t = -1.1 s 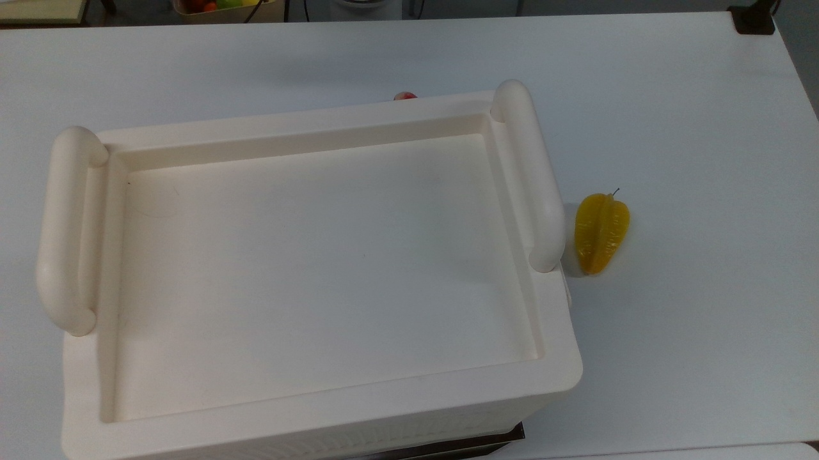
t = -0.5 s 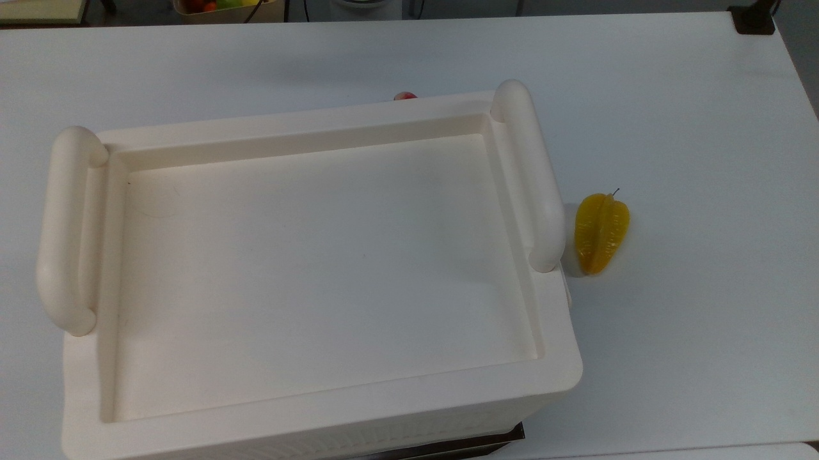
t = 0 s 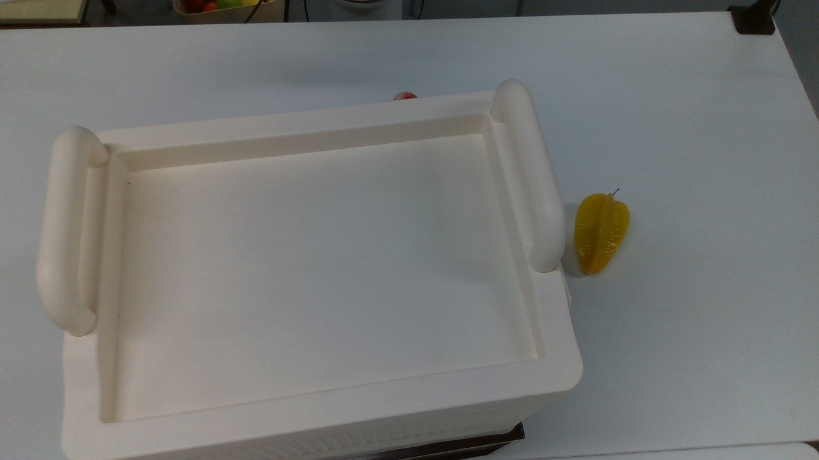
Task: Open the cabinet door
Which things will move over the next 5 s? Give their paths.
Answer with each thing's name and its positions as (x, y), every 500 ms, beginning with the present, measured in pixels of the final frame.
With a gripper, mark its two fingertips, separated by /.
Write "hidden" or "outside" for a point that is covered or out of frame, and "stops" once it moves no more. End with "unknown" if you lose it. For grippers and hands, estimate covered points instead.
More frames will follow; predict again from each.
white cabinet door: hidden hidden hidden hidden hidden hidden hidden hidden (299, 143) (275, 119) (256, 107)
gripper: outside (186, 28)/(253, 18) (264, 93)/(337, 76) (339, 124)/(417, 103) (410, 165)/(463, 151) (437, 162)/(450, 159) (436, 161)/(449, 158) (427, 136)/(439, 133) (407, 104)/(419, 100) (291, 53)/(347, 36) (214, 14)/(284, 2)

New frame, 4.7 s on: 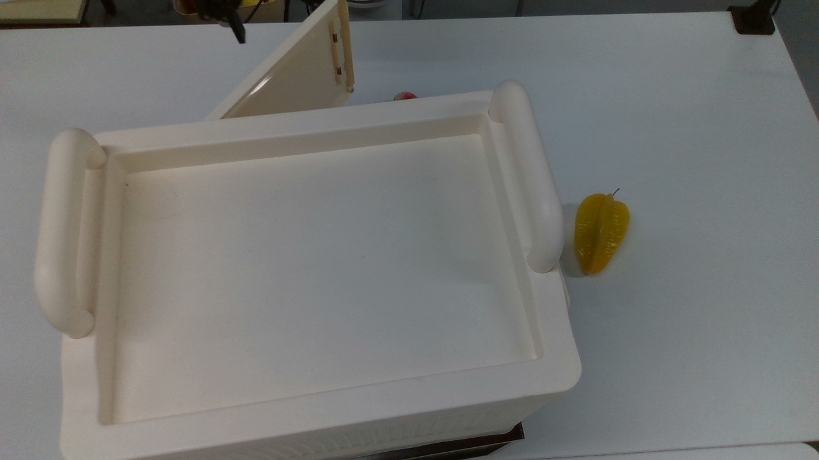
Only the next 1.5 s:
white cabinet door: (264, 111) (250, 104) (239, 99) (232, 96)
gripper: (250, 40)/(320, 23) outside outside outside

